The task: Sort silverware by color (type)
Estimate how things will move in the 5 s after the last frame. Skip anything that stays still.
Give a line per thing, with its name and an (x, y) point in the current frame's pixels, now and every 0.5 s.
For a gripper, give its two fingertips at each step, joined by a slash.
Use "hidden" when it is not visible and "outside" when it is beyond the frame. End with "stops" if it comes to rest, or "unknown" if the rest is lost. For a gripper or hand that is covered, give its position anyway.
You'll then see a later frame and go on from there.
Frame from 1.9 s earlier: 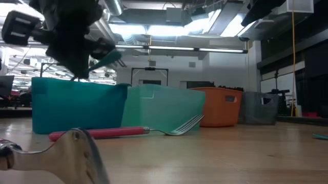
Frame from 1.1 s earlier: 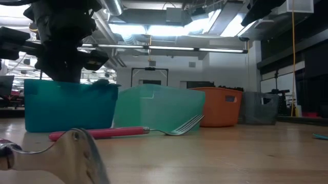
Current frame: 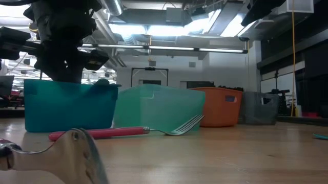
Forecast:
teal-handled fork: (325, 137) (325, 137) (325, 137) (325, 137) (325, 137) (325, 137) (325, 137) (326, 138) (326, 139) (327, 140) (318, 119)
robot's left gripper: (76, 94)/(70, 93) (96, 70)/(90, 70) (124, 50)/(121, 50) stops
robot's right gripper: (247, 21)/(245, 23) (247, 20)/(245, 23) (247, 25)/(246, 29) (274, 30)/(270, 36) outside outside outside outside outside outside outside

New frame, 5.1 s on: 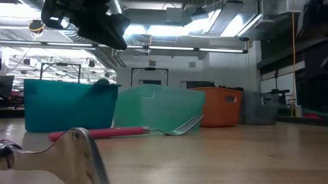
teal-handled fork: (315, 113) (252, 65) (213, 38) (196, 27) (184, 17) (172, 8) (166, 4) stops
robot's left gripper: (125, 49)/(121, 48) (126, 48)/(122, 47) (143, 28)/(141, 27) (157, 15)/(158, 13) outside outside outside (158, 8)/(159, 6) (159, 10)/(159, 8) (159, 8)/(160, 7) (160, 6)/(161, 4)
robot's right gripper: outside (255, 62)/(255, 62) (211, 31)/(211, 31) (193, 26)/(193, 26) (175, 10)/(175, 10) outside stops

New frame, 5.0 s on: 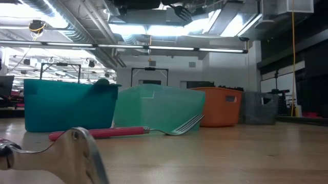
teal-handled fork: (166, 4) (167, 5) (166, 7) (165, 8) (164, 9) (146, 10) (125, 10) (103, 14) (89, 46) (81, 72) (76, 87)
robot's left gripper: (160, 6)/(161, 4) (161, 4)/(161, 2) outside outside outside outside (127, 1)/(127, 1) (102, 12)/(102, 12) (93, 44)/(93, 44) (79, 74)/(79, 74) (76, 87)/(76, 87)
robot's right gripper: outside (166, 2)/(166, 2) (165, 1)/(165, 1) (164, 1)/(164, 1) (163, 1)/(163, 1) outside outside/(207, 1) (235, 24)/(233, 23) (249, 31)/(247, 30) stops

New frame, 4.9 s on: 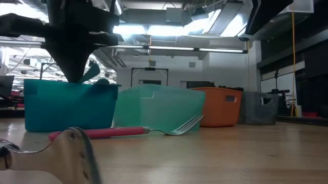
teal-handled fork: (76, 86) (79, 91) (81, 95) stops
pink-handled fork: (36, 159) (36, 159) (36, 159) (36, 159) (36, 159) (36, 159) (36, 159) (36, 159) (36, 159) (33, 160) (28, 162)
robot's left gripper: (76, 87)/(76, 87) (76, 87)/(73, 88) (82, 87)/(74, 88) (91, 70)/(84, 70) (118, 14)/(115, 7) outside (70, 18)/(47, 0) (48, 75)/(15, 68) (41, 104)/(1, 103) (30, 127)/outside (4, 143)/outside
robot's right gripper: (252, 32)/(249, 32) (252, 32)/(249, 32) (252, 32)/(249, 32) (253, 32)/(250, 32) (259, 35)/(255, 34) stops

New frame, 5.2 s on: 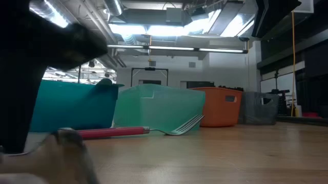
pink-handled fork: (28, 163) (54, 161) (54, 108) (90, 91) (126, 74) (153, 65) (144, 86) (144, 98) (145, 99) hidden hidden
robot's left gripper: outside outside (7, 131)/outside (152, 47)/(149, 46) (181, 61)/(179, 62) (148, 68)/(147, 68) (150, 93)/(148, 94) (144, 104)/(142, 104) (151, 104)/(148, 104) (154, 101)/(147, 102) (163, 75)/(158, 75)
robot's right gripper: (260, 35)/(256, 34) (260, 35)/(256, 34) (270, 37)/(265, 36) (294, 34)/(288, 36) (300, 58)/(292, 63) (298, 68)/(290, 73) stops

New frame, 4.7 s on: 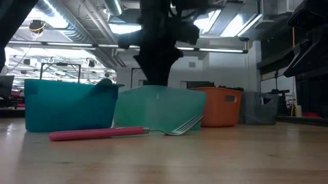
pink-handled fork: hidden hidden hidden hidden hidden hidden hidden hidden hidden (128, 65) (135, 39)
robot's left gripper: (162, 92)/(156, 92) (159, 68)/(154, 67) (146, 74)/(143, 72) (132, 91)/(130, 88) (113, 114)/(111, 113) (115, 117)/(113, 116) (117, 117)/(115, 117) (115, 116)/(114, 116) (114, 103)/(114, 103) (121, 70)/(121, 70) (134, 42)/(134, 42)
robot's right gripper: (298, 69)/(290, 73) (298, 69)/(290, 73) (298, 69)/(290, 73) (297, 69)/(290, 73) (290, 68)/(284, 72) stops

